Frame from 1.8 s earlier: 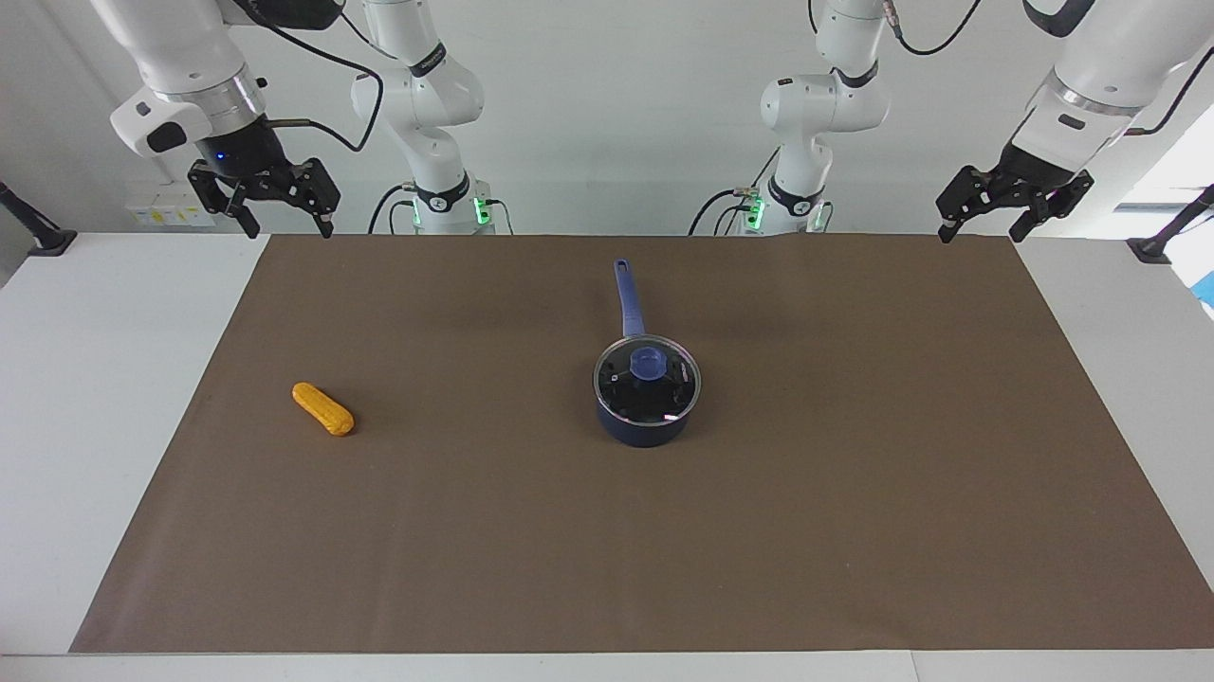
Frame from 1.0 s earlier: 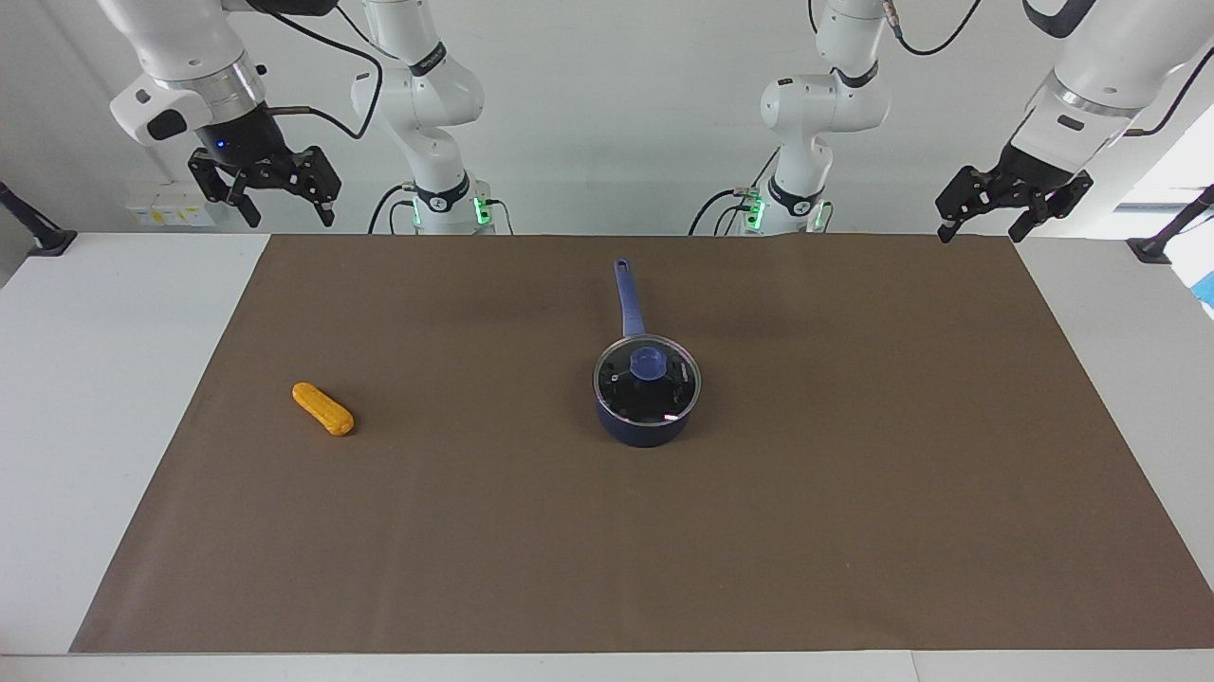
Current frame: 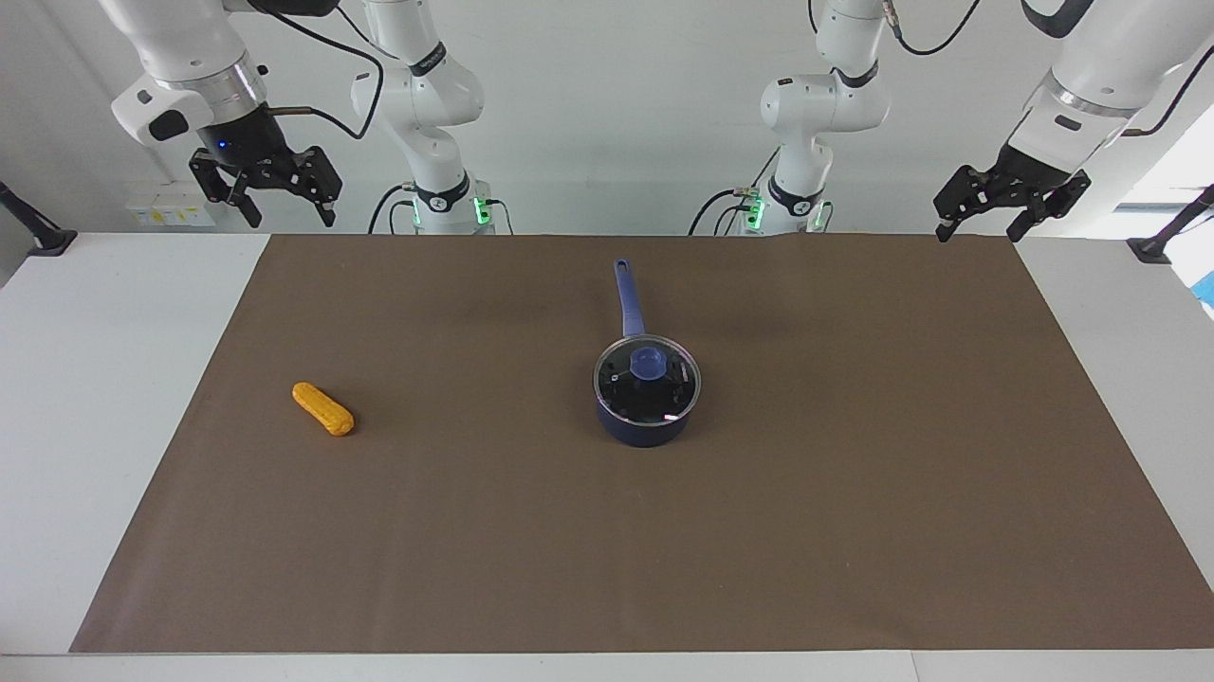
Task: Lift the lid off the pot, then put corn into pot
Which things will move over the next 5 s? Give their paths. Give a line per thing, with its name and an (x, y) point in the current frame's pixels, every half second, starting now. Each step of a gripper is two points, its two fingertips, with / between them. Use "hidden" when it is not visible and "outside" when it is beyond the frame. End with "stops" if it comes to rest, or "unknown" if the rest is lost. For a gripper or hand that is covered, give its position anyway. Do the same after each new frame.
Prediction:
yellow corn cob: (322, 407) (322, 407) (322, 407) (322, 407) (322, 407) (322, 407) (322, 407) (323, 407) (333, 407) (315, 404) (319, 372)
glass lid with blue knob: (647, 377) (647, 377) (647, 377) (647, 377) (647, 377) (647, 377) (647, 377) (647, 377) (651, 379) (660, 383) (736, 387)
robot's left gripper: (945, 237)/(1012, 236) (896, 242)/(963, 246) (837, 269)/(902, 278) (755, 303)/(815, 313) (677, 337)/(733, 343) (625, 349)/(681, 352) (625, 369)/(680, 369) (630, 374)/(672, 374) (632, 375)/(667, 375) (642, 376)/(677, 376) (717, 375)/(755, 376)
robot's right gripper: (259, 223)/(328, 222) (259, 223)/(328, 222) (259, 223)/(328, 222) (269, 259)/(338, 250) (289, 329)/(350, 305) (291, 386)/(345, 358) (285, 414)/(333, 384) (297, 419)/(342, 389) (324, 415)/(342, 403) (308, 412)/(328, 401) (302, 370)/(324, 361)

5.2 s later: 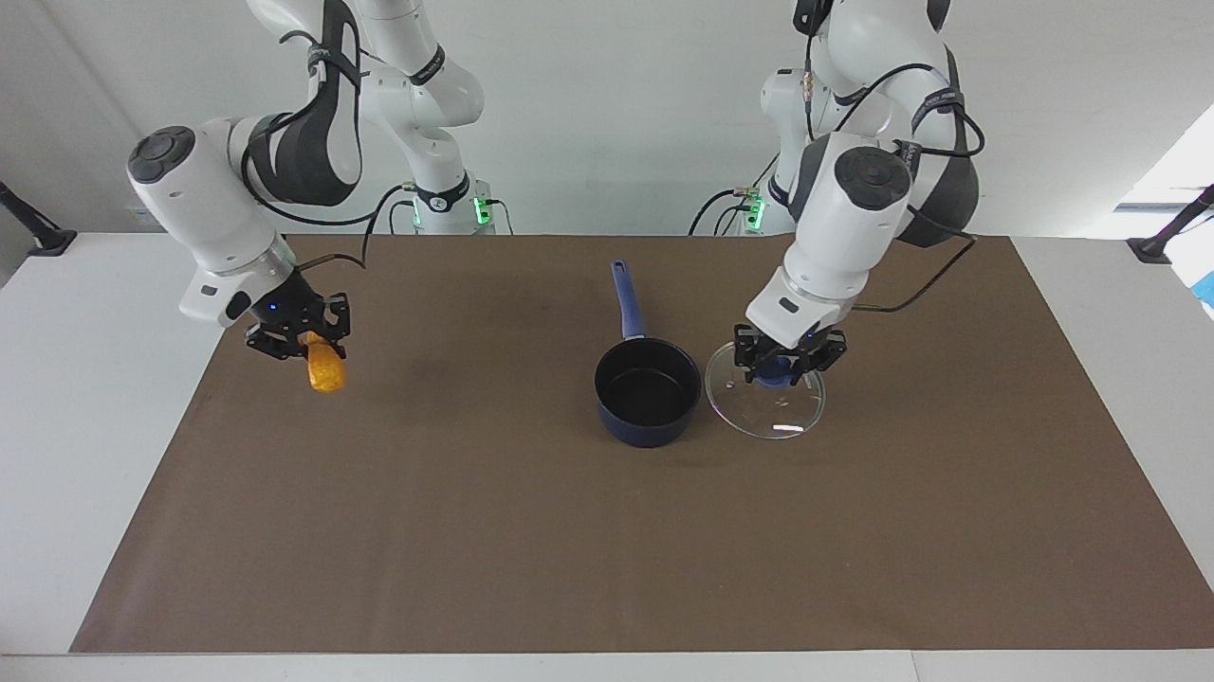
yellow corn cob: (321, 360) (439, 350) (542, 351) (628, 364) (649, 390) stops
glass lid with blue knob: (764, 388) (869, 405) (909, 396) (927, 373) stops
robot's left gripper: (754, 380)/(793, 382) (855, 397)/(894, 404) (899, 388)/(936, 397) (920, 364)/(953, 371) (913, 364)/(945, 372) (919, 366)/(973, 378) (900, 369)/(956, 373) (910, 349)/(969, 347) (927, 317)/(989, 314) (937, 292)/(1001, 290) (938, 287)/(1003, 285)
robot's right gripper: (323, 364)/(346, 355) (430, 352)/(453, 347) (529, 349)/(552, 346) (619, 362)/(641, 361) (637, 387)/(658, 386) (640, 394)/(661, 393) (631, 396)/(651, 395) (629, 397)/(649, 396) (614, 390)/(665, 387) (549, 375)/(610, 374) (412, 330)/(479, 329)

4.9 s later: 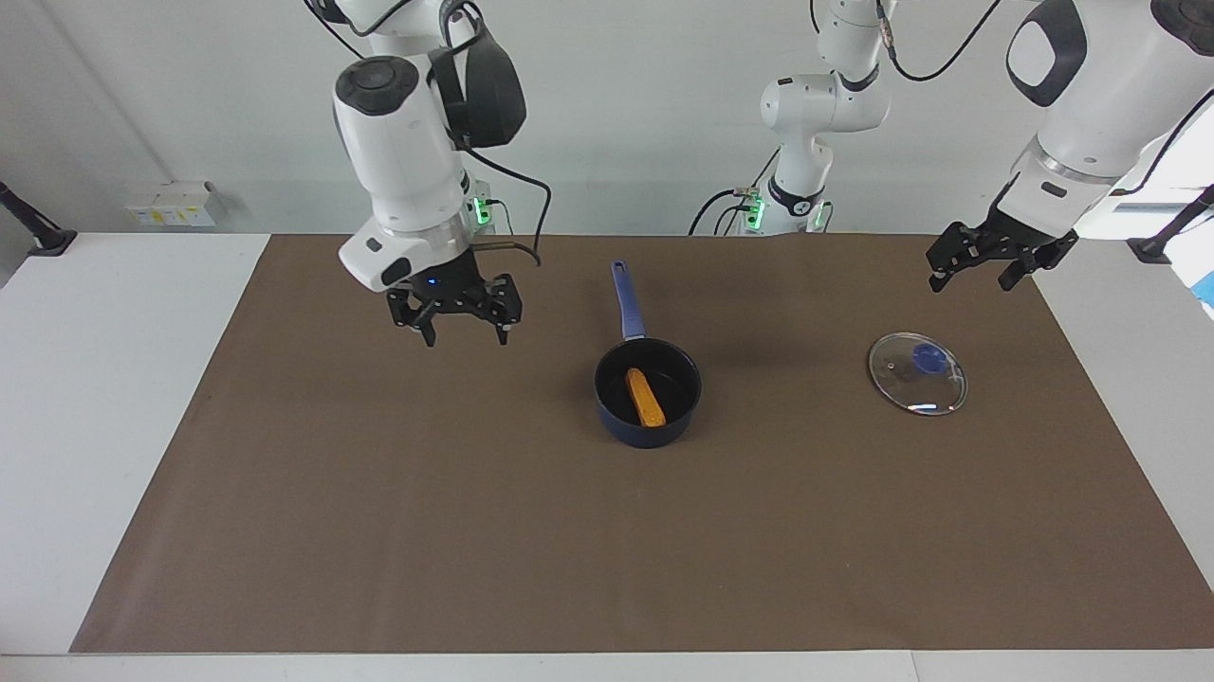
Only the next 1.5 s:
robot's right gripper: (435, 342)/(501, 341) (360, 282)/(429, 284) (313, 230)/(384, 230) (294, 232)/(364, 231)

